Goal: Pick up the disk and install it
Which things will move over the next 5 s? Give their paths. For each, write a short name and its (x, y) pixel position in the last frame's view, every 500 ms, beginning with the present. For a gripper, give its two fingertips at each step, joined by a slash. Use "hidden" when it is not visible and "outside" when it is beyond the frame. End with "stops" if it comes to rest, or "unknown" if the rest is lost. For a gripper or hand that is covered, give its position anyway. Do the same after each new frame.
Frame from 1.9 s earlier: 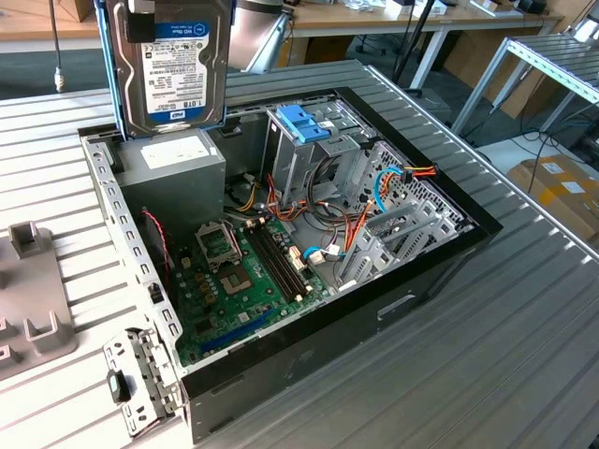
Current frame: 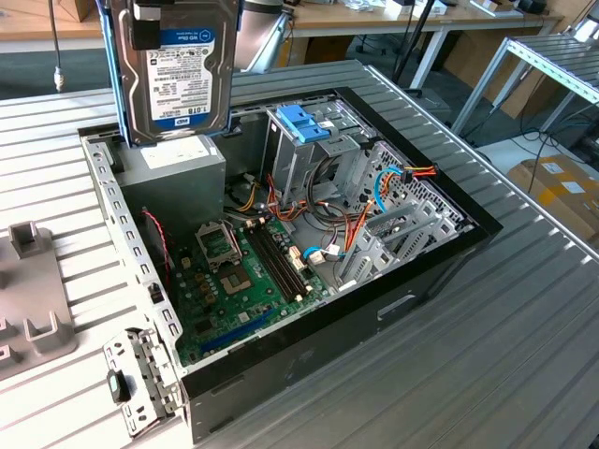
hard disk in blue caddy: (172, 66) (174, 68) (175, 70) (177, 72) (178, 73) (180, 75) (182, 77) (183, 79) (185, 81) (187, 83) (189, 85)
gripper: (140, 41)/(151, 58) (141, 42)/(152, 60) (143, 44)/(153, 62) (144, 46)/(155, 64) (146, 48)/(157, 66) (147, 50)/(158, 68) (149, 52)/(160, 71) (151, 54)/(162, 73) (152, 57)/(164, 75) (154, 59)/(166, 78) (156, 61)/(167, 80)

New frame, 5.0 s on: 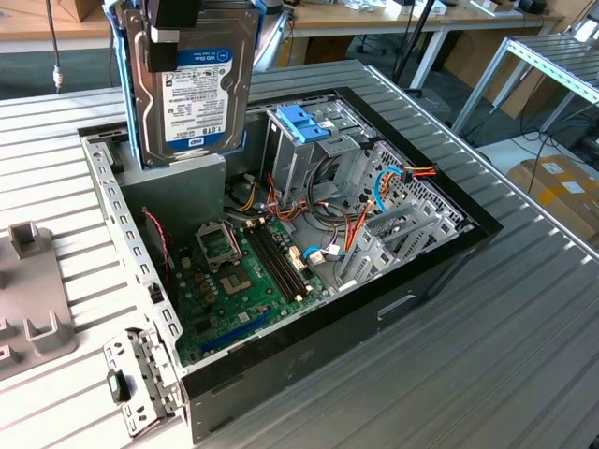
hard disk in blue caddy: (189, 85) (190, 86) (192, 88) (193, 90) (195, 92) (196, 94) (198, 95) (199, 97) (201, 99) (203, 102) (205, 104)
gripper: (156, 61)/(167, 80) (157, 63)/(169, 82) (158, 64)/(170, 83) (159, 66)/(171, 85) (161, 67)/(173, 87) (162, 69)/(174, 89) (164, 71)/(176, 91) (166, 73)/(178, 93) (167, 75)/(180, 96) (169, 78)/(182, 98) (171, 80)/(184, 101)

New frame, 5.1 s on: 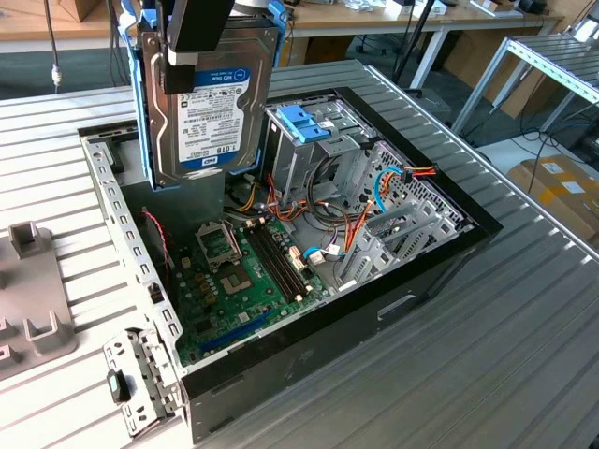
hard disk in blue caddy: (205, 105) (206, 107) (208, 109) (210, 111) (212, 114) (214, 116) (216, 118) (218, 121) (219, 123) (221, 125) (223, 127)
gripper: (171, 81)/(184, 101) (173, 82)/(186, 103) (175, 84)/(188, 106) (177, 87)/(190, 108) (178, 89)/(192, 111) (180, 92)/(194, 114) (182, 94)/(196, 116) (184, 96)/(198, 119) (186, 99)/(199, 121) (188, 101)/(201, 123) (190, 104)/(204, 127)

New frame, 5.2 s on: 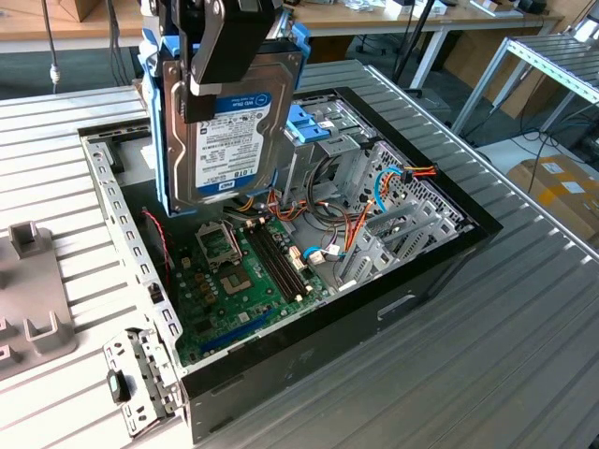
hard disk in blue caddy: (224, 128) (227, 131) (230, 133) (233, 136) (237, 138) (241, 139) (246, 141) (250, 143) (259, 148) (267, 152) (271, 153)
gripper: (191, 105)/(205, 128) (193, 108)/(207, 131) (195, 111)/(210, 134) (201, 114)/(215, 137) (206, 115)/(221, 139) (212, 117)/(227, 140) (216, 119)/(232, 143) (221, 122)/(236, 145) (225, 123)/(240, 147) (237, 130)/(254, 153) (243, 132)/(259, 156)

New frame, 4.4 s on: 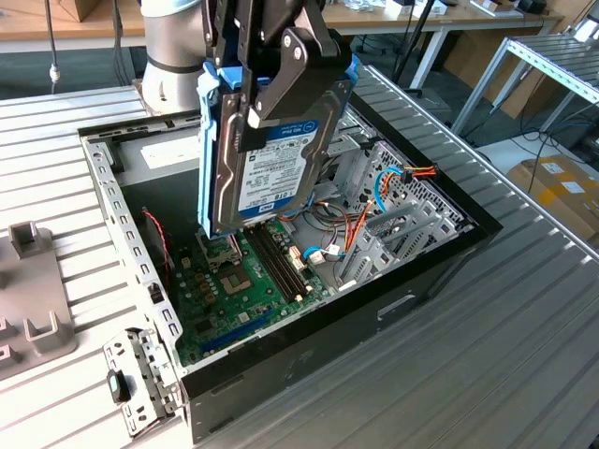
hard disk in blue caddy: (267, 152) (270, 153) (273, 155) (277, 156) (280, 158) (284, 159) (288, 161) (292, 162) (296, 163) (300, 164) (303, 165)
gripper: (233, 128)/(250, 151) (242, 132)/(259, 156) (246, 133)/(262, 157) (251, 135)/(267, 159) (254, 136)/(271, 160) (258, 138)/(275, 162) (262, 139)/(279, 163) (265, 140)/(283, 164) (270, 141)/(287, 165) (274, 142)/(291, 166) (277, 143)/(295, 167)

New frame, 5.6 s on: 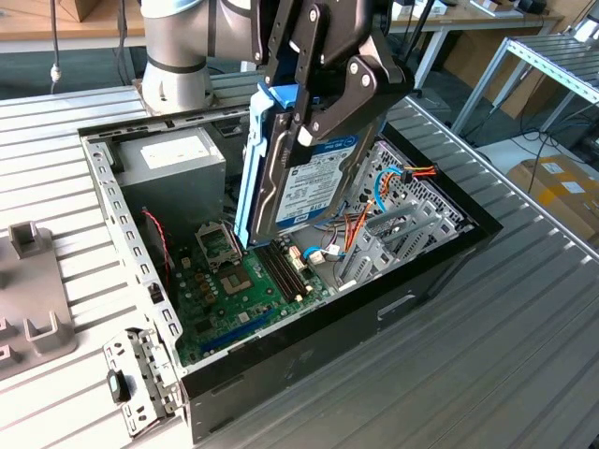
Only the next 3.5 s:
hard disk in blue caddy: (307, 166) (310, 167) (314, 168) (318, 171) (322, 173) (326, 174) (330, 176) (334, 178)
gripper: (282, 144)/(300, 167) (286, 144)/(304, 168) (290, 145)/(308, 169) (294, 147)/(312, 171) (298, 148)/(316, 172) (303, 150)/(322, 173) (308, 151)/(327, 175) (312, 152)/(331, 176)

